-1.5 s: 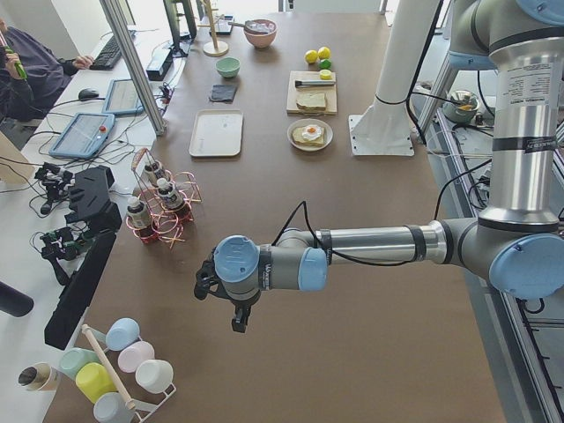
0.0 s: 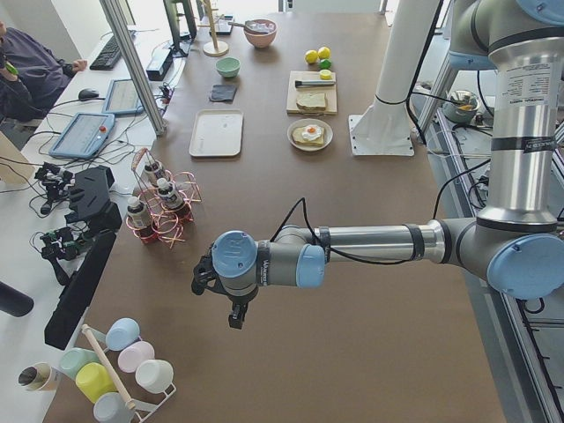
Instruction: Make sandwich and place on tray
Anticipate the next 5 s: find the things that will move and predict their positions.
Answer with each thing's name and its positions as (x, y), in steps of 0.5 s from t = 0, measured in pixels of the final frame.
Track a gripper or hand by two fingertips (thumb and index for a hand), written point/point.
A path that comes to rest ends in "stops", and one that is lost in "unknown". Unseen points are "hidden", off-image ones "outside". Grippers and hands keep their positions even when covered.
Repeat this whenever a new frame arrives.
robot's left gripper: (239, 314)/(249, 282) (223, 293)/(238, 263) (212, 251)/(228, 226) (229, 211)/(238, 188) (254, 168)/(257, 148) (276, 151)/(277, 133) (281, 147)/(283, 129) stops
robot's right gripper: (289, 7)/outside (281, 3)/outside (273, 12)/(270, 4) (272, 30)/(271, 24) (283, 54)/(284, 48) (298, 75)/(299, 69) (311, 89)/(311, 82) (318, 92)/(318, 85) (319, 98)/(318, 93) (319, 99)/(319, 94) (321, 98)/(321, 97)

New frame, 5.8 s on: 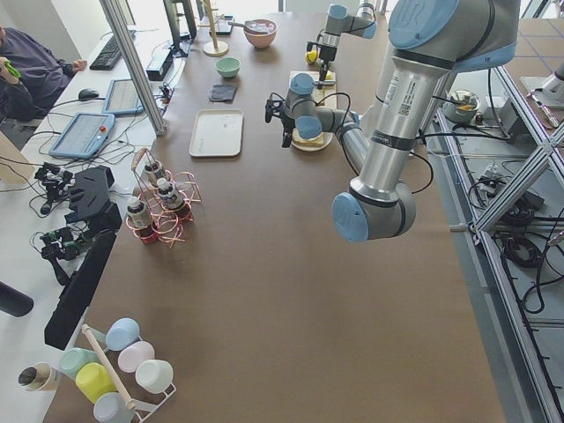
robot's left gripper: (284, 147)/(286, 129) (282, 150)/(285, 132) (281, 154)/(284, 136) (281, 154)/(284, 136) (281, 154)/(284, 136) (281, 154)/(284, 136) (281, 154)/(284, 136) (284, 154)/(286, 136) (297, 154)/(298, 135) (303, 155)/(303, 138) (307, 153)/(307, 145)
robot's right gripper: (319, 91)/(319, 91) (318, 102)/(318, 101) (320, 113)/(320, 112) (320, 118)/(320, 118) (319, 122)/(319, 121) (317, 124)/(317, 122) (304, 115)/(304, 108) (276, 86)/(276, 77) (265, 49)/(262, 39) (272, 21)/(268, 12) (276, 16)/(273, 8)

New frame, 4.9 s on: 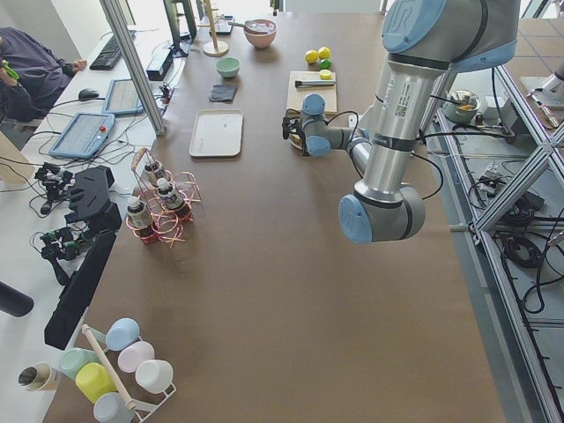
plain bread slice: hidden hidden hidden hidden hidden (233, 116) (227, 118) (216, 121) (214, 123) (216, 124) (218, 125)
round white plate: (310, 135) (310, 135) (310, 135) (296, 132) (272, 126) (248, 120) (230, 118) (218, 121) (215, 123) (217, 124) (219, 126)
bread slice with fried egg: hidden hidden hidden hidden hidden (234, 119) (228, 120) (217, 123) (215, 125) (217, 126) (218, 128)
robot's left gripper: (306, 154)/(306, 144) (308, 153)/(309, 145) (310, 152)/(310, 151) (306, 150)/(306, 150) (287, 140)/(287, 139) (255, 133)/(255, 133) (226, 132)/(226, 132) (213, 134)/(213, 133) (218, 135)/(218, 135) (220, 135)/(220, 134) (219, 139)/(220, 122)
robot's right gripper: (276, 16)/(272, 8) (276, 16)/(273, 7) (276, 16)/(273, 8) (276, 16)/(273, 8) (276, 16)/(273, 8) (276, 17)/(273, 8) (276, 17)/(273, 8) (278, 17)/(276, 9) (283, 16)/(281, 7) stops

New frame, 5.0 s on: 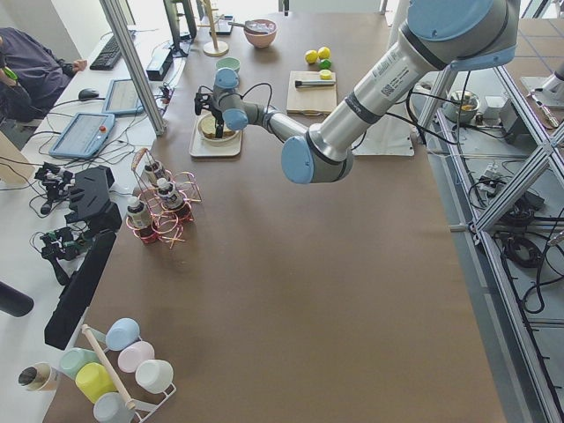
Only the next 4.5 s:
human hand on the right: (83, 61)/(87, 63) (83, 61)/(87, 63) (83, 61)/(87, 63) (83, 61)/(87, 63) (83, 61)/(87, 63) (83, 61)/(87, 63) (85, 59)/(90, 60) (90, 55)/(96, 53) (95, 52)/(102, 47) (98, 50)/(105, 43)
robot's left gripper: (219, 139)/(220, 122) (220, 139)/(221, 120) (224, 156)/(229, 134) (229, 227)/(237, 202) (227, 313)/(241, 283) (239, 344)/(250, 310) (247, 334)/(253, 300) (256, 336)/(262, 302) stops

